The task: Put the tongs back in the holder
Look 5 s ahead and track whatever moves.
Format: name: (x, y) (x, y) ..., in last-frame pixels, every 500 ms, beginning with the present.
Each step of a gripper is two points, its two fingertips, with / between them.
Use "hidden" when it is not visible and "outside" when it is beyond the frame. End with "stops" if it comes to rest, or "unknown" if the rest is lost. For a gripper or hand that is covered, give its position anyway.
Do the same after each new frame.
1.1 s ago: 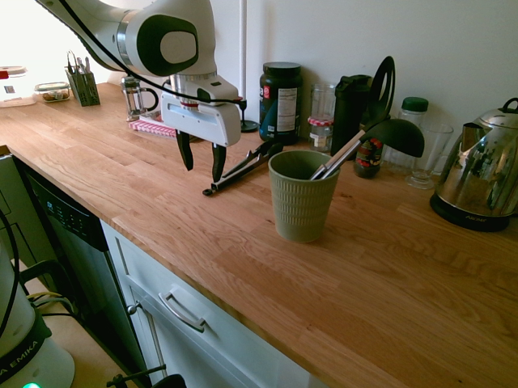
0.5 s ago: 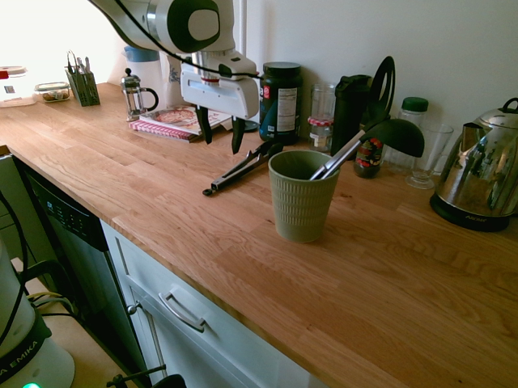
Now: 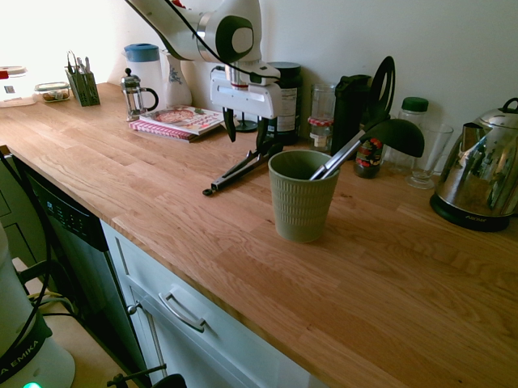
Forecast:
black and silver tongs: (246, 165) (246, 165) (244, 165) (241, 165) (237, 159) (236, 132) (247, 64) (282, 27) (328, 43) (349, 65) (343, 97)
gripper: (258, 144)/(234, 137) (256, 159)/(234, 151) (252, 158)/(232, 151) (246, 159)/(234, 155) (240, 158)/(238, 157) (239, 125)/(239, 125) (251, 56)/(251, 56) (289, 17)/(289, 17) (344, 33)/(344, 33) (357, 49)/(357, 49) (349, 84)/(349, 84)

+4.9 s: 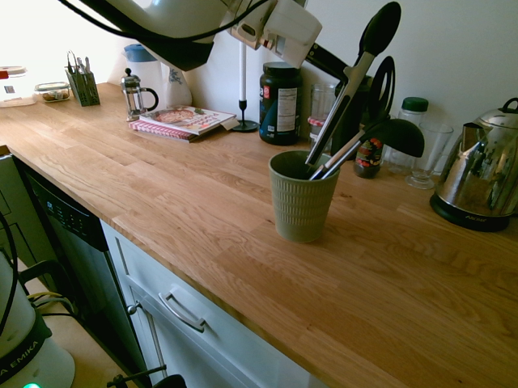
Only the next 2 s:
black and silver tongs: (346, 91) (334, 114) (328, 131) stops
gripper: (353, 79)/(353, 79) (336, 104)/(336, 104) (329, 117)/(329, 117) (319, 97)/(315, 97) (251, 100)/(244, 96)

